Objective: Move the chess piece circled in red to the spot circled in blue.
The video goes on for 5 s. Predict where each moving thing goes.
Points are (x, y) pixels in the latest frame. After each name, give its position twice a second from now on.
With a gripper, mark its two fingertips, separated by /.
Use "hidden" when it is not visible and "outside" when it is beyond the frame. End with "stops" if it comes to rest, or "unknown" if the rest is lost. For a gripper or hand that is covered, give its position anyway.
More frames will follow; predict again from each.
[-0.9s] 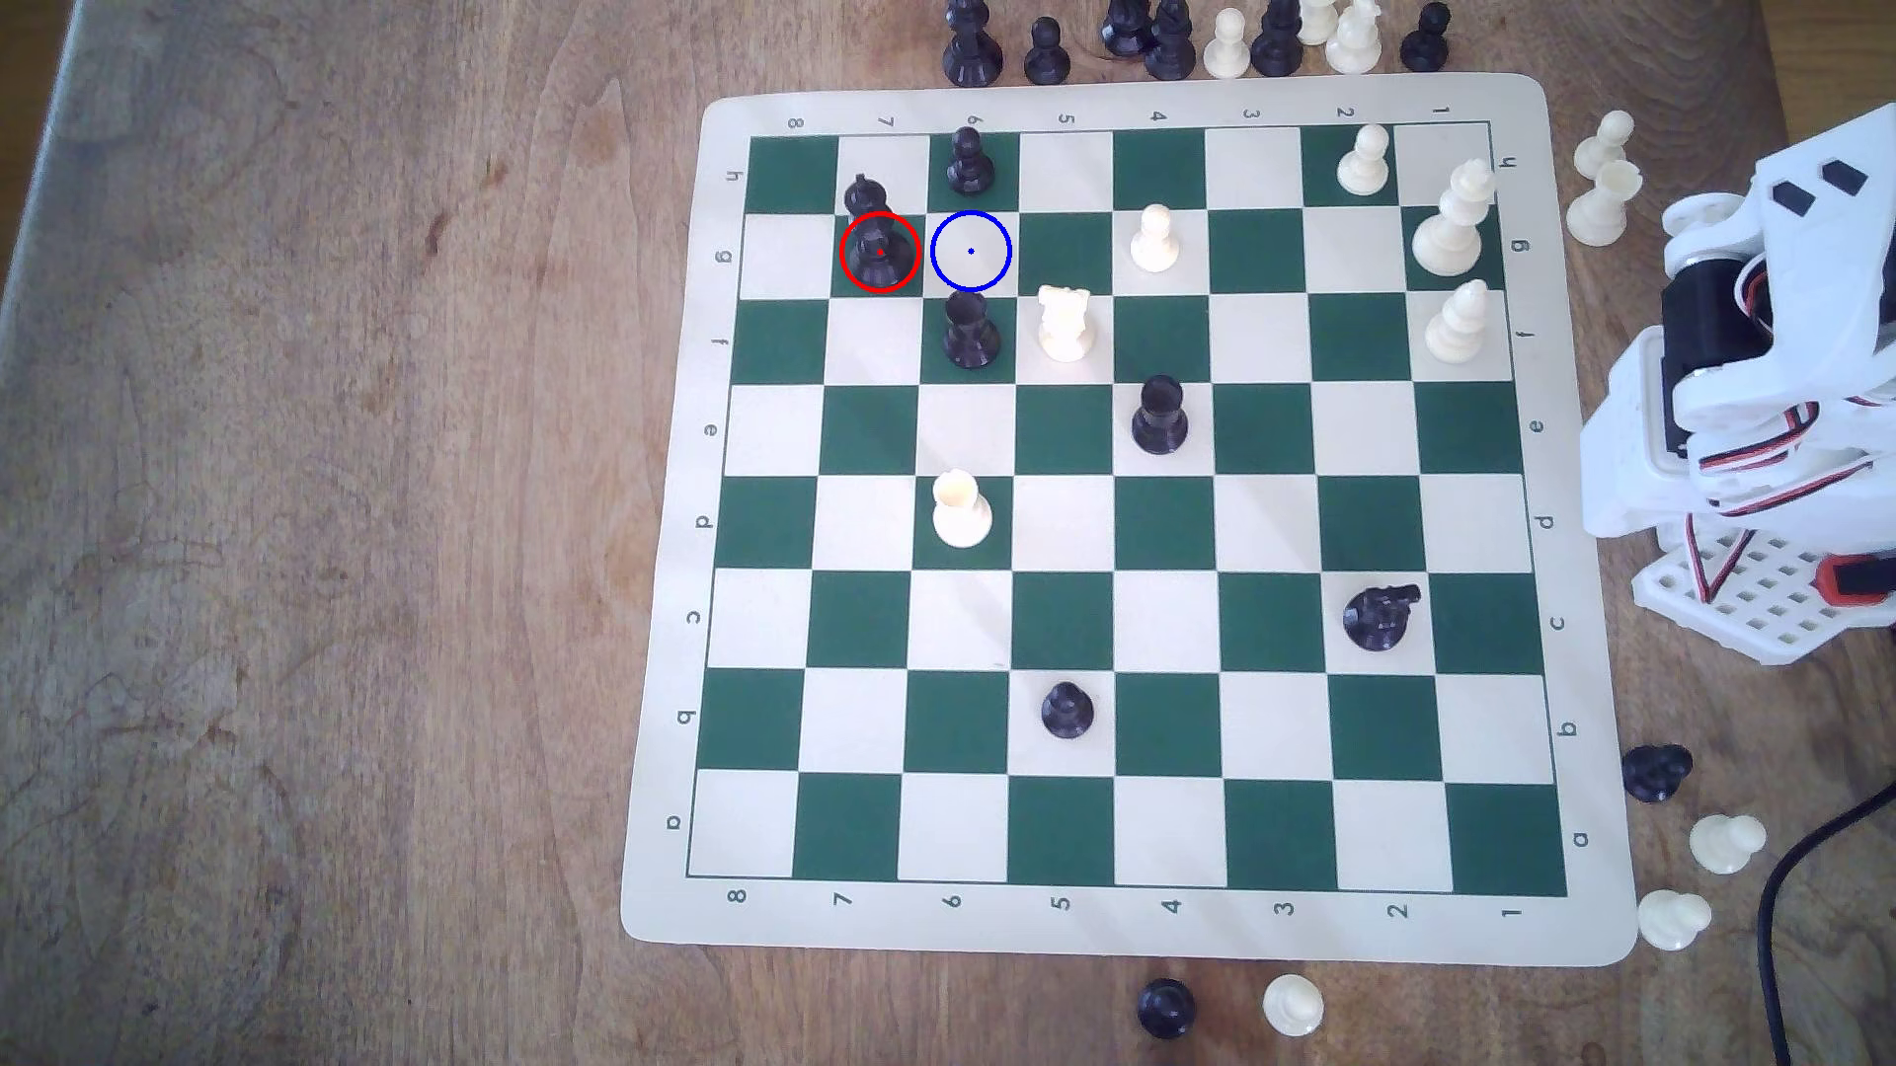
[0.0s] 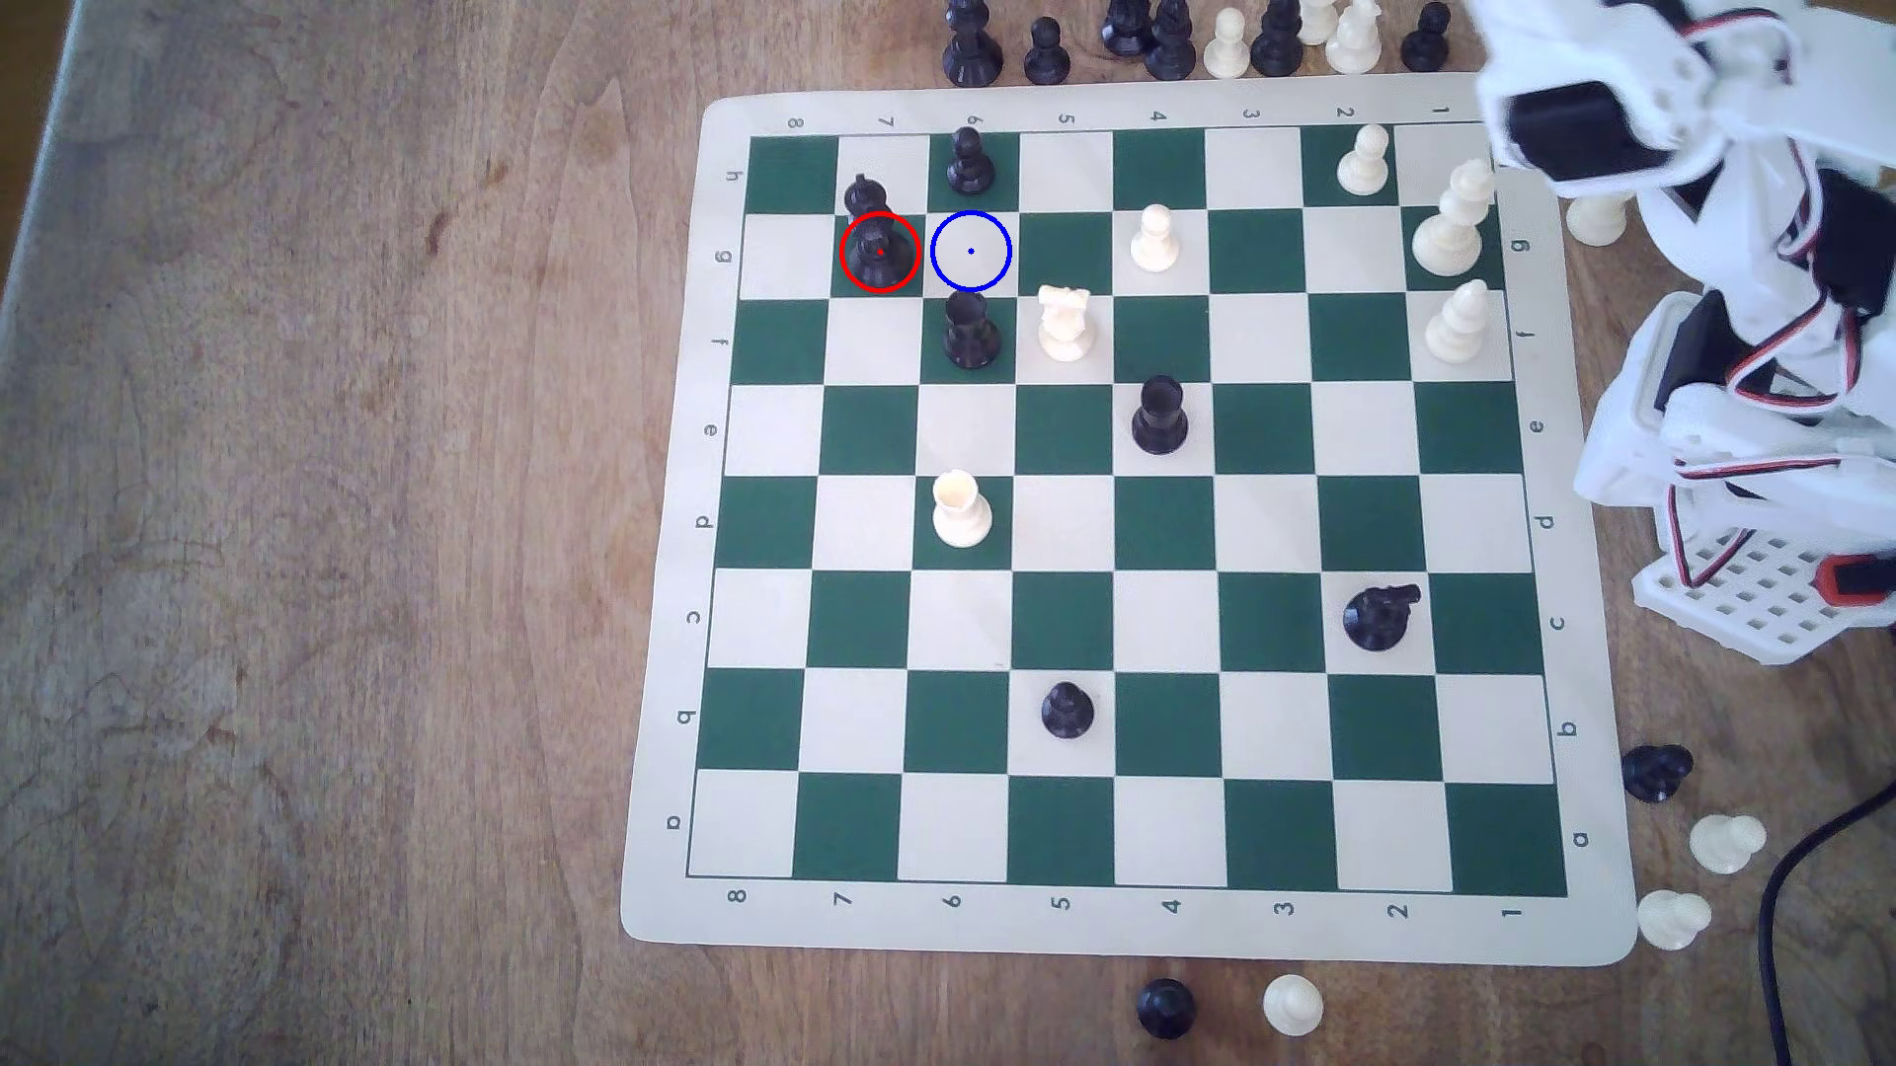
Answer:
gripper: outside outside (950, 116)/(951, 114) (859, 154)/(878, 122) (831, 153)/(861, 100) (843, 191)/(872, 136) (851, 216)/(878, 164) (832, 211)/(858, 162) (833, 229)/(856, 185) (845, 234)/(853, 217) (816, 206)/(824, 190)

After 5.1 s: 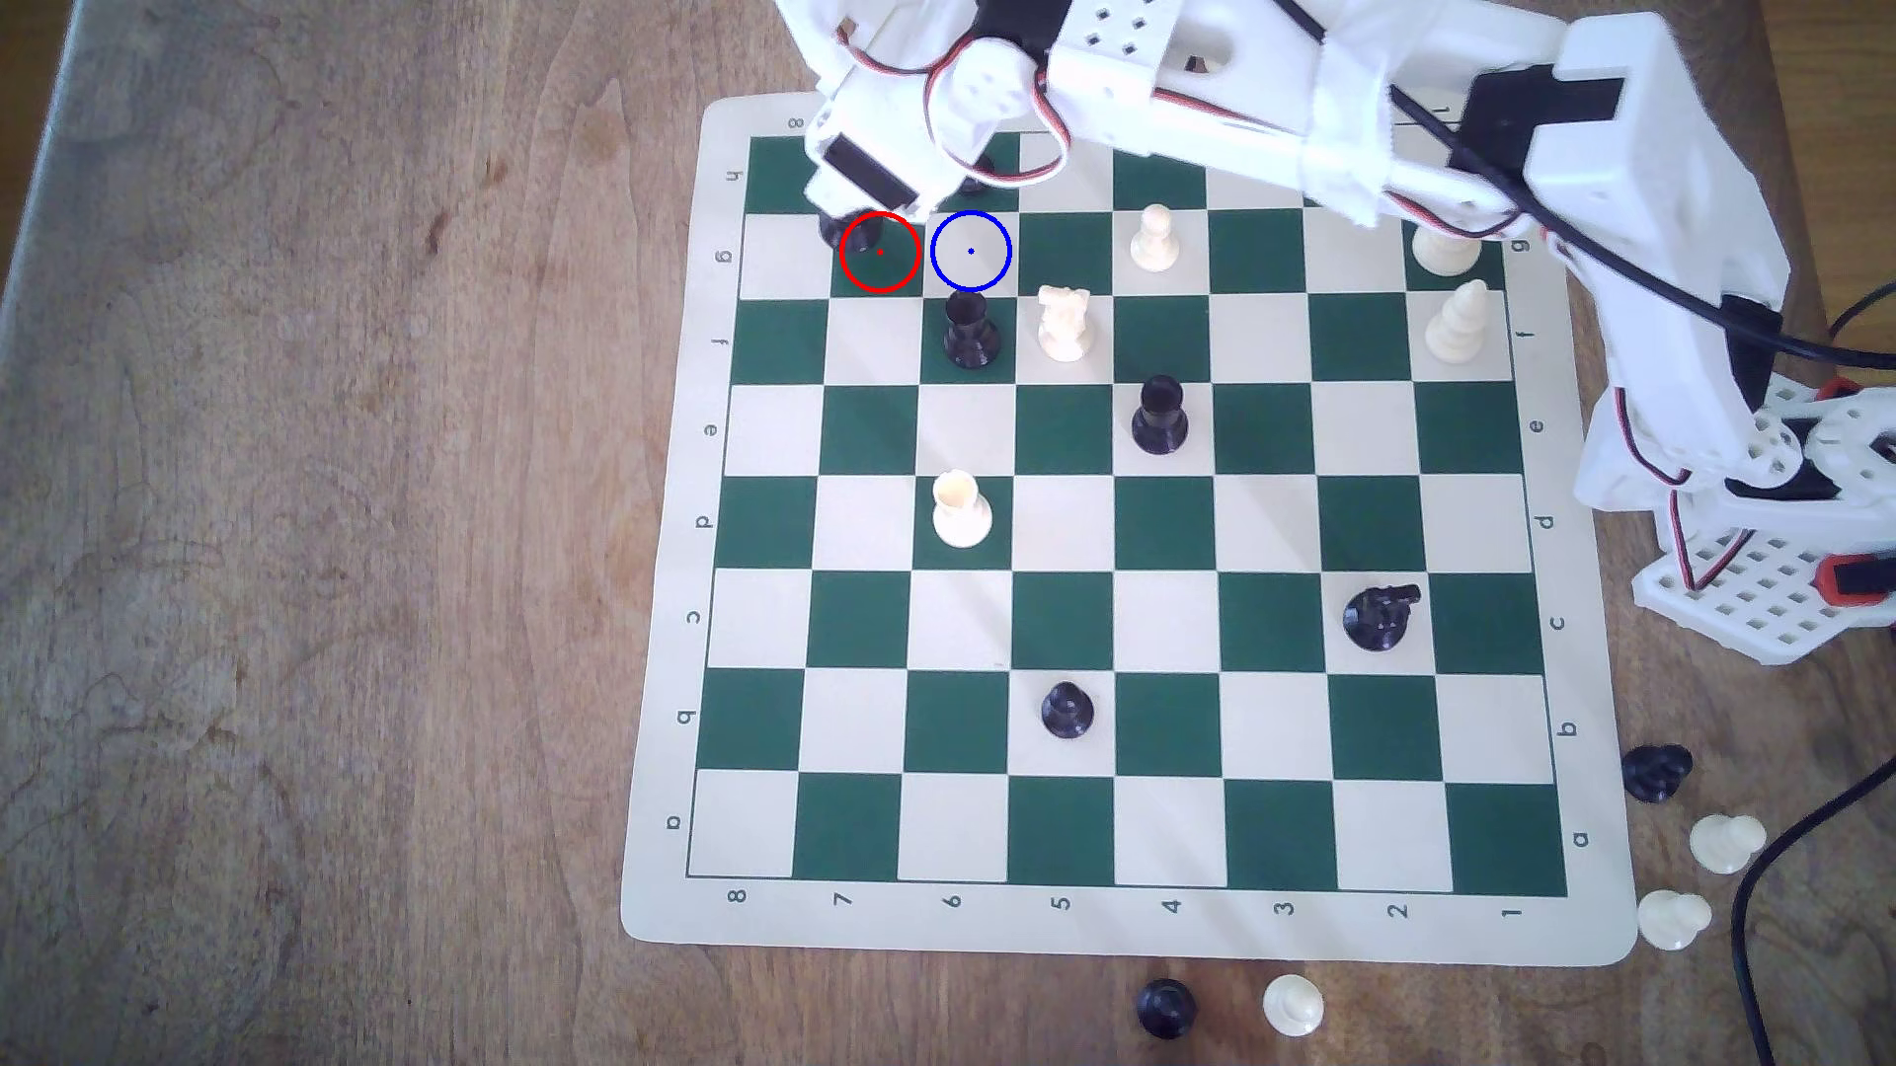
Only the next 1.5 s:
black chess king: (850, 201) (933, 207) (963, 201) (960, 216)
gripper: (815, 199)/(822, 183) (901, 212)/(908, 196) (932, 201)/(939, 186) (923, 213)/(930, 198)

